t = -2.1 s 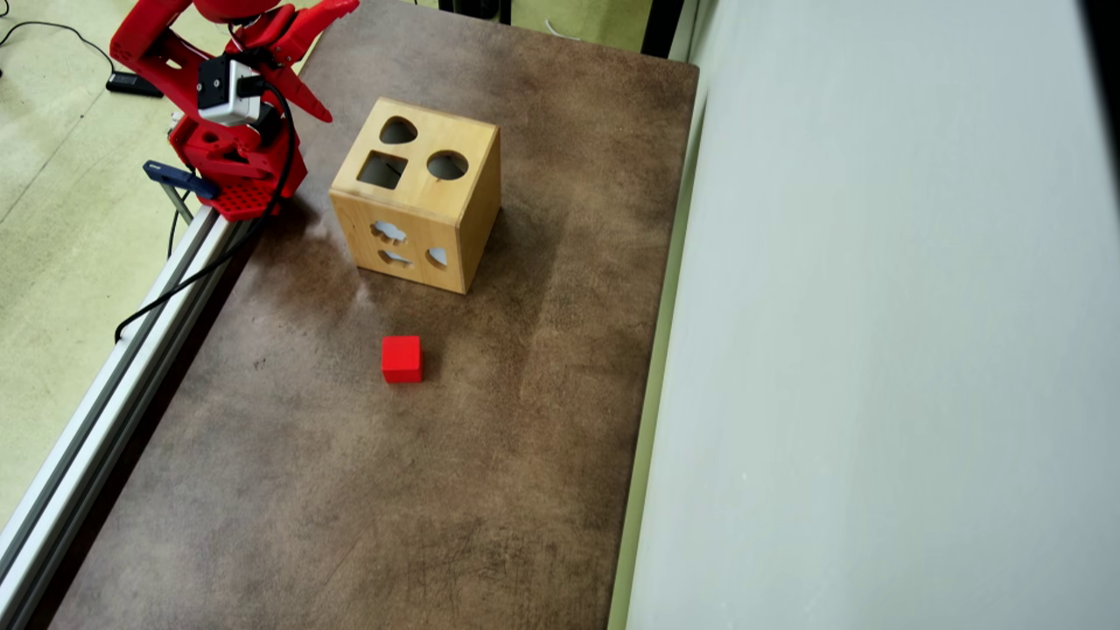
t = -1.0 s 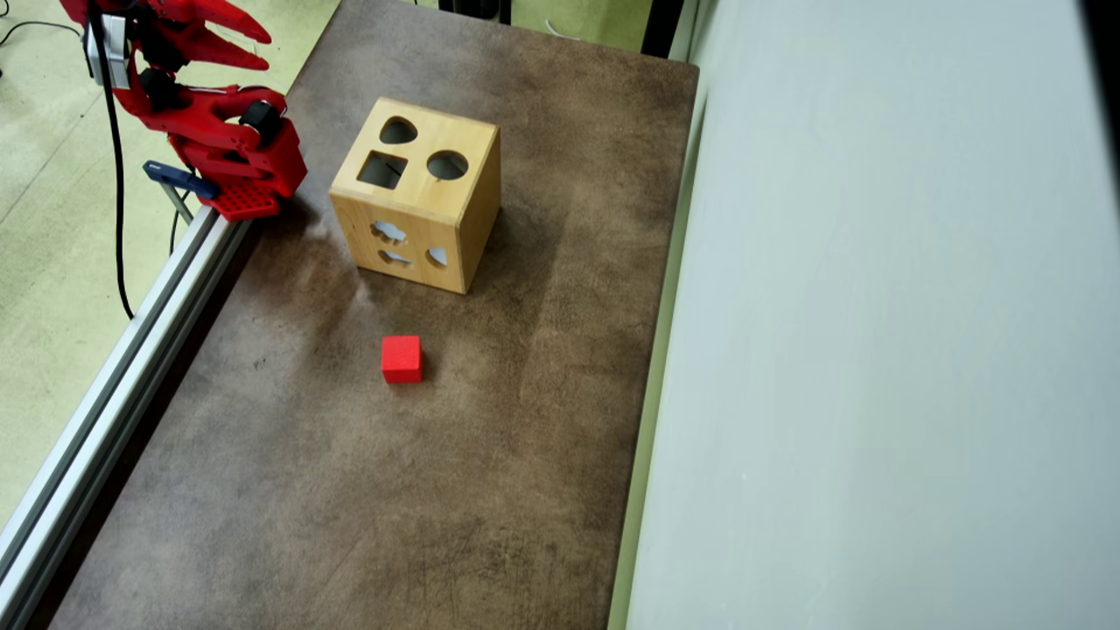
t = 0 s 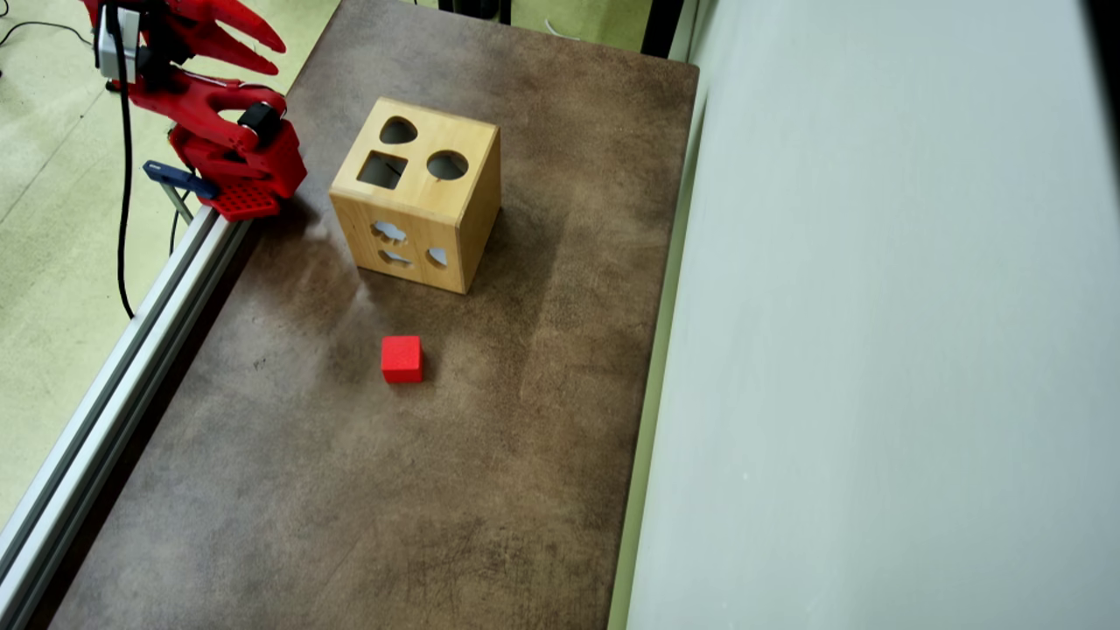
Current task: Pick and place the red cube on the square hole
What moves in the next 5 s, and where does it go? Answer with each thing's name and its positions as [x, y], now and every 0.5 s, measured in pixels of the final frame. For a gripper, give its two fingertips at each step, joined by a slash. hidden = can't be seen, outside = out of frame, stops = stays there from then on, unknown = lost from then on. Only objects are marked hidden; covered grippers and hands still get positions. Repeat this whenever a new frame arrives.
gripper: [293, 75]/[288, 85] [308, 72]/[303, 80] [313, 202]/[304, 198] [320, 242]/[302, 239] [328, 250]/[309, 248] [356, 244]/[337, 244] [357, 245]/[338, 246] [354, 243]/[297, 244] [348, 239]/[265, 231] [348, 239]/[265, 231] [360, 271]/[276, 252]

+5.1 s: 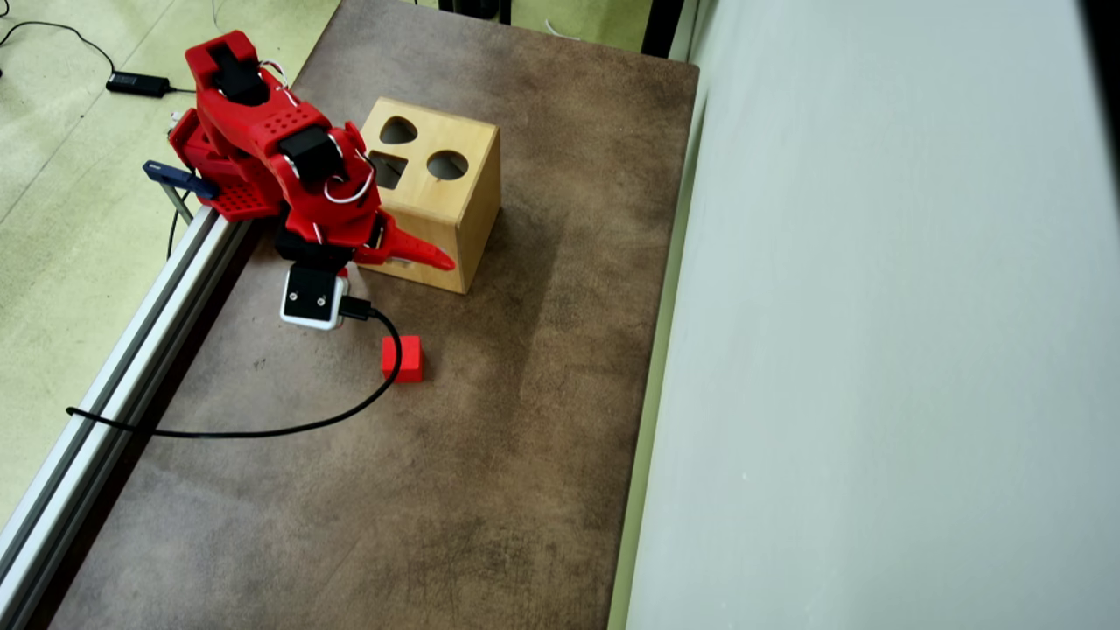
gripper: [362, 276]/[278, 255] [364, 286]/[280, 266] [364, 304]/[280, 287] [370, 316]/[286, 305] [378, 333]/[296, 322] [383, 341]/[302, 332] [388, 350]/[309, 341] [391, 355]/[315, 347] [391, 357]/[337, 351] [391, 357]/[355, 353] [391, 357]/[366, 354]

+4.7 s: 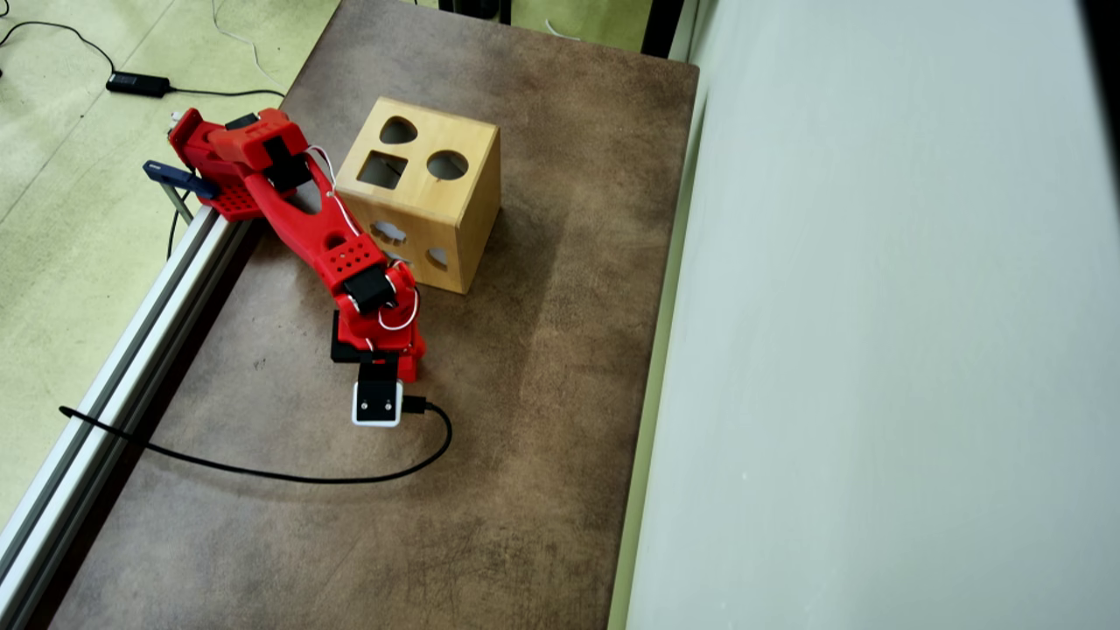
red cube: [397, 359] [387, 366] [349, 379] [309, 337] [285, 265] [319, 162] [345, 102] [360, 107] [375, 113] [377, 132] [371, 146]
gripper: [391, 357]/[363, 354] [389, 359]/[364, 355] [349, 380]/[324, 374] [311, 366]/[289, 357] [278, 278]/[260, 268] [309, 178]/[293, 180] [356, 85]/[341, 99] [385, 67]/[368, 79] [377, 110]/[357, 113] [372, 133]/[350, 132] [368, 142]/[345, 139]

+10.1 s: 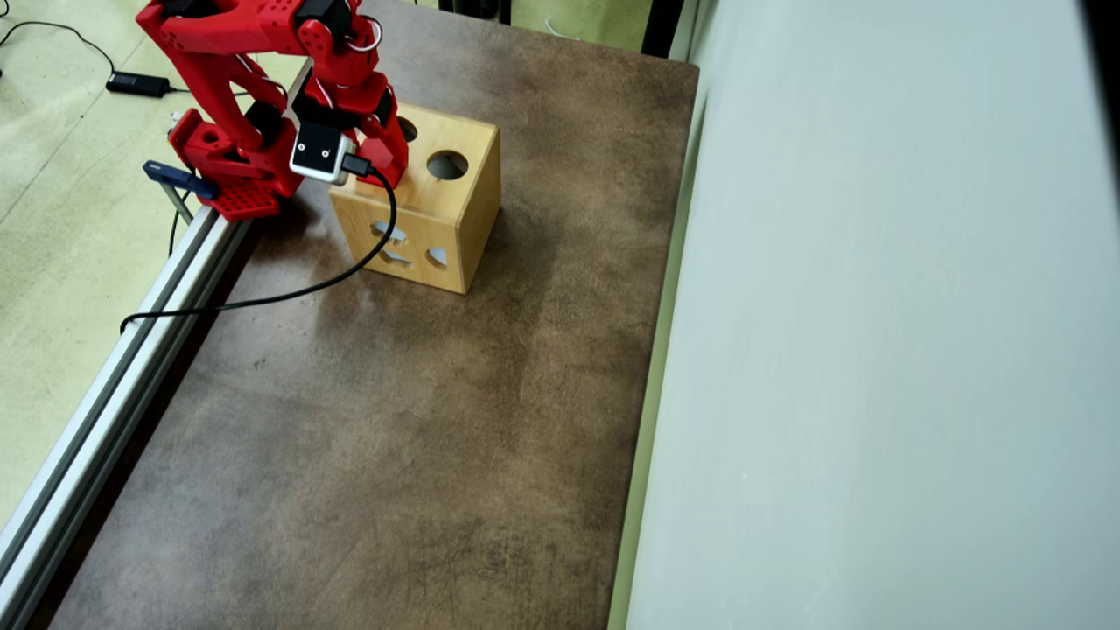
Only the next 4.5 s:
gripper: [368, 162]/[344, 153] [368, 162]/[344, 153] [368, 162]/[344, 154] [368, 162]/[344, 154] [368, 162]/[343, 153] [367, 148]/[261, 109] [367, 148]/[260, 108] [366, 144]/[260, 108] [359, 137]/[255, 108] [359, 137]/[255, 108]

